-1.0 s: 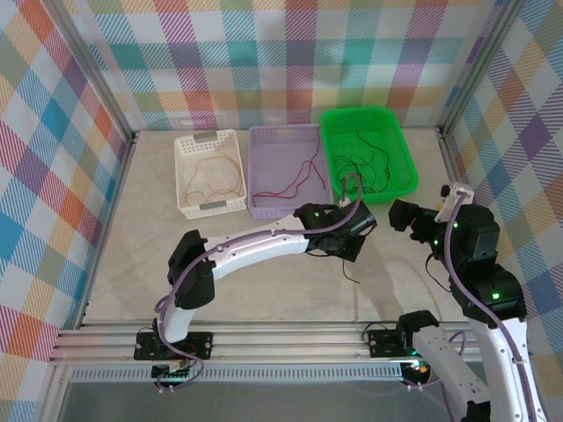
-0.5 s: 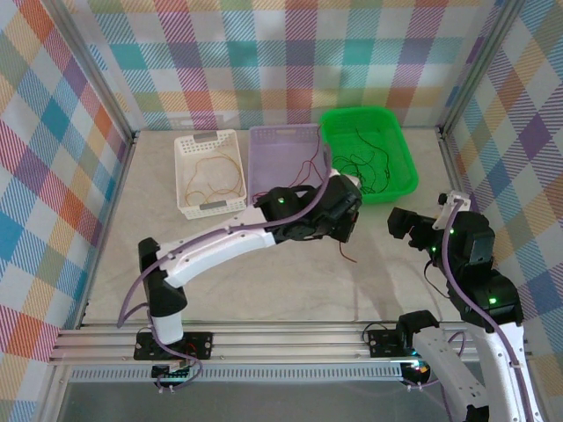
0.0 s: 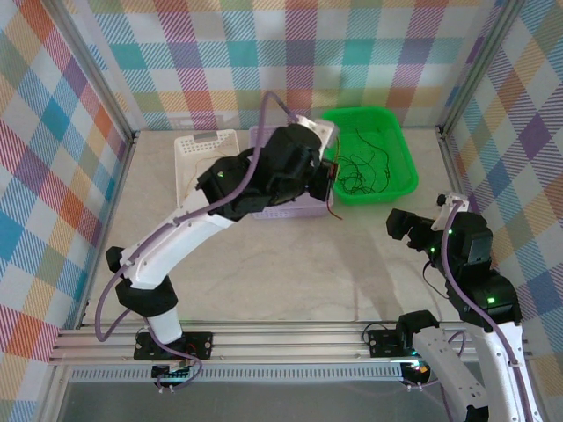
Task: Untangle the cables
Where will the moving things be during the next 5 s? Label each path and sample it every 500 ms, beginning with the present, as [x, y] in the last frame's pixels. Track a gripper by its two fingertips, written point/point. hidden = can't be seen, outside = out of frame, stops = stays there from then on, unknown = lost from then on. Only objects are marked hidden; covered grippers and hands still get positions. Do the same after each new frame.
red cable: [333, 174] [319, 162] [305, 150] [296, 156] [289, 176] [287, 178] stops
robot's left gripper: [331, 167]/[331, 167] [304, 122]/[304, 122] [303, 125]/[303, 125] [301, 148]/[301, 148] [292, 173]/[292, 173] [286, 178]/[293, 177] [269, 158]/[295, 156] [202, 177]/[237, 173] [164, 220]/[200, 214] [147, 224]/[179, 213] [171, 217]/[200, 212]
robot's right gripper: [396, 210]/[431, 218] [391, 213]/[425, 221] [388, 217]/[421, 225] [386, 220]/[419, 229] [386, 222]/[418, 231] [385, 224]/[417, 232] [382, 224]/[415, 232] [380, 218]/[414, 221] [373, 211]/[404, 212] [377, 204]/[407, 206] [376, 202]/[406, 205]

